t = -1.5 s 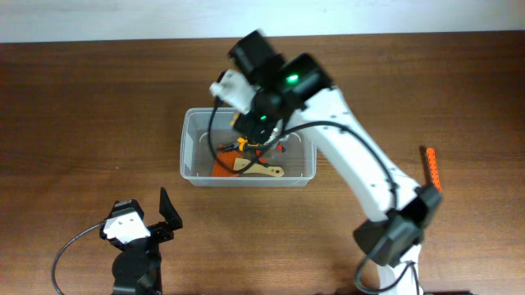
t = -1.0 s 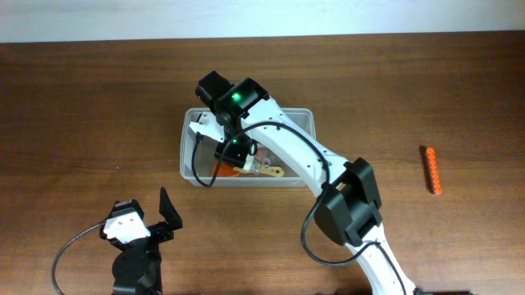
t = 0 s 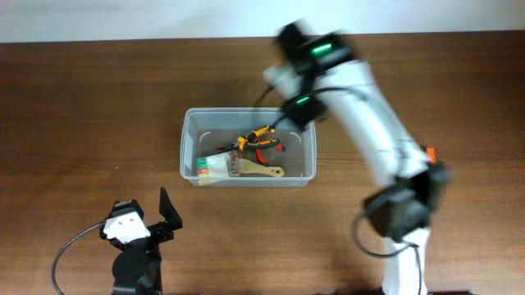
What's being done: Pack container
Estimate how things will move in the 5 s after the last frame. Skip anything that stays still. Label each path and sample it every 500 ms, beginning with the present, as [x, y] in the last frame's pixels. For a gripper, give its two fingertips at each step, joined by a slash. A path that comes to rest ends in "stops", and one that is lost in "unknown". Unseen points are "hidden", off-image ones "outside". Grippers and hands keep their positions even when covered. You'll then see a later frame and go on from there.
orange bit holder strip: [432, 170] [432, 170] [432, 170] [432, 170] [432, 170] [432, 170] [422, 153] [410, 132] [397, 110] [353, 123] [302, 145]
robot's right gripper: [301, 124]/[325, 102] [433, 111]/[470, 110] [438, 150]/[464, 153] [424, 170]/[445, 172] [424, 162]/[442, 164] [423, 161]/[439, 162] [421, 168]/[432, 169] [422, 168]/[427, 169] [401, 110]/[405, 109] [301, 111]/[304, 108] [267, 138]/[269, 134]

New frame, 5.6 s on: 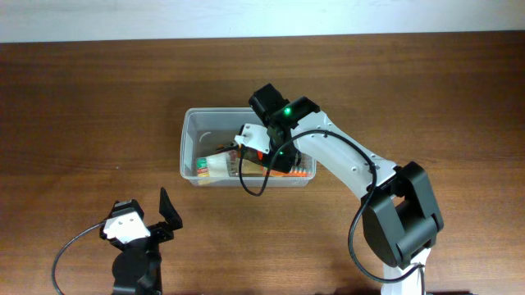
robot's right gripper: [273, 168]/[277, 153] [262, 124]/[282, 103] [336, 69]/[376, 60] [341, 68]/[382, 59] [342, 67]/[384, 58] [425, 57]/[500, 42] outside [464, 233]/outside [398, 179]/[456, 171] [376, 173]/[423, 167] [373, 174]/[417, 171]

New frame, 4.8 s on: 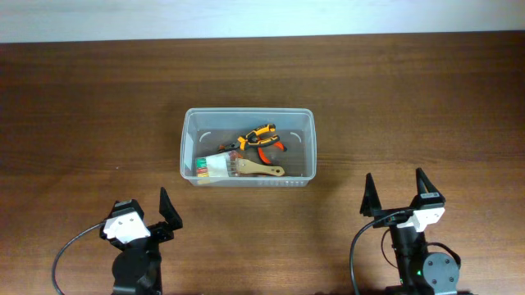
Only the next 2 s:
robot's right gripper: [371, 174]/[416, 169] [376, 173]/[420, 171] [369, 181]/[411, 179] stops

